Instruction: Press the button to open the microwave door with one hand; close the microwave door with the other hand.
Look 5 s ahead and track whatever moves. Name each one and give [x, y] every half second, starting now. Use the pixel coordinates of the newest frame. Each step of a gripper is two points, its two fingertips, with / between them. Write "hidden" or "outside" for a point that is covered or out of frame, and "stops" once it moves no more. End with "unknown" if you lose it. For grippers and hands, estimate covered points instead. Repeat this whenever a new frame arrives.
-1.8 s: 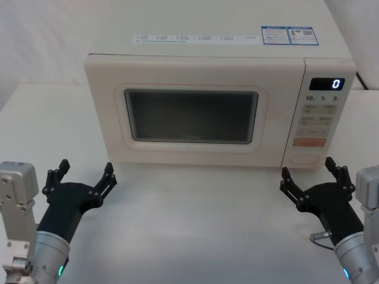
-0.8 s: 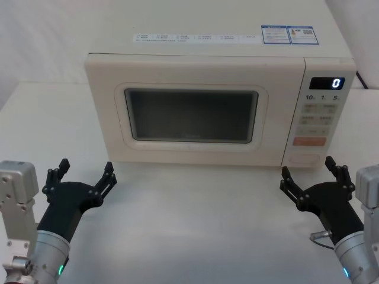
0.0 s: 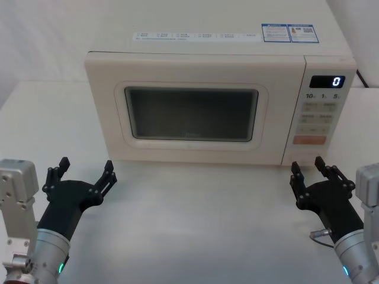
white microwave door: [194, 109] [194, 109] [194, 109] [194, 109] [194, 109] [194, 109] [194, 109] [194, 109] [194, 109] [194, 109] [191, 122]
right gripper: [294, 163]/[319, 158] [306, 163]/[311, 162] [306, 164]/[311, 163] [307, 165]/[313, 165] [311, 166]/[316, 166] [306, 167]/[310, 165] [306, 162]/[310, 162] [306, 159]/[311, 159] [306, 156]/[311, 156] [305, 154]/[309, 153] [302, 153]/[307, 153]

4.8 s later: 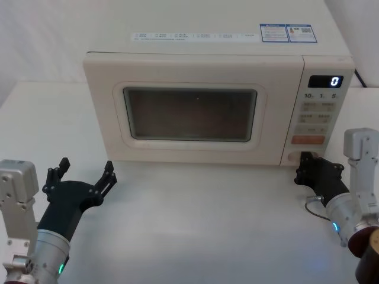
white microwave door: [193, 108] [187, 144] [143, 179] [123, 180] stops
right gripper: [303, 153]/[308, 152] [300, 154]/[304, 154] [305, 157]/[310, 156] [312, 163]/[318, 161] [318, 165]/[332, 162] [314, 170]/[344, 163] [312, 174]/[350, 166] stops

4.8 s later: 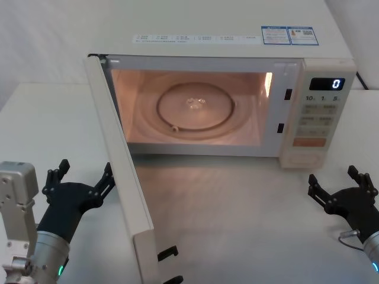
left gripper: [65, 161]/[109, 164] [65, 160]/[109, 163] [65, 159]/[109, 162] [65, 159]/[109, 162] [65, 160]/[109, 163] [68, 160]/[107, 163] [76, 161]/[99, 163] [81, 162]/[93, 164] [82, 162]/[87, 163] [76, 153]/[81, 155] [68, 143]/[74, 145]

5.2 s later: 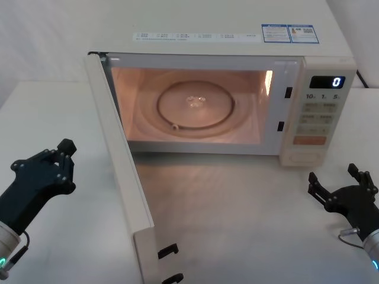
white microwave door: [126, 180] [128, 180] [160, 169] [179, 155] [188, 141] [195, 128] [195, 120] [195, 113] stops
left gripper: [66, 140]/[72, 141] [98, 138]/[104, 141] [134, 132]/[140, 134] [159, 122]/[165, 125] [176, 110]/[182, 113] [190, 99]/[195, 102] [193, 89]/[198, 92] [195, 79]/[201, 82] [196, 79]/[201, 81] [196, 78]/[201, 81] [193, 78]/[198, 81]

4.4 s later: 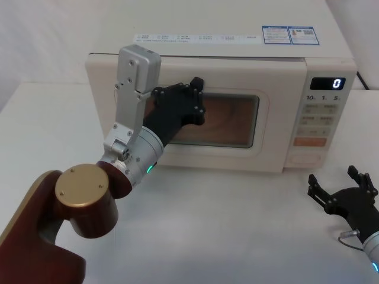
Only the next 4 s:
left gripper: [197, 78]/[202, 80] [194, 78]/[199, 81] [191, 79]/[196, 81] [178, 90]/[189, 93] [159, 109]/[178, 114] [140, 129]/[170, 135] [123, 147]/[163, 156] [120, 158]/[159, 166] [120, 161]/[159, 169]

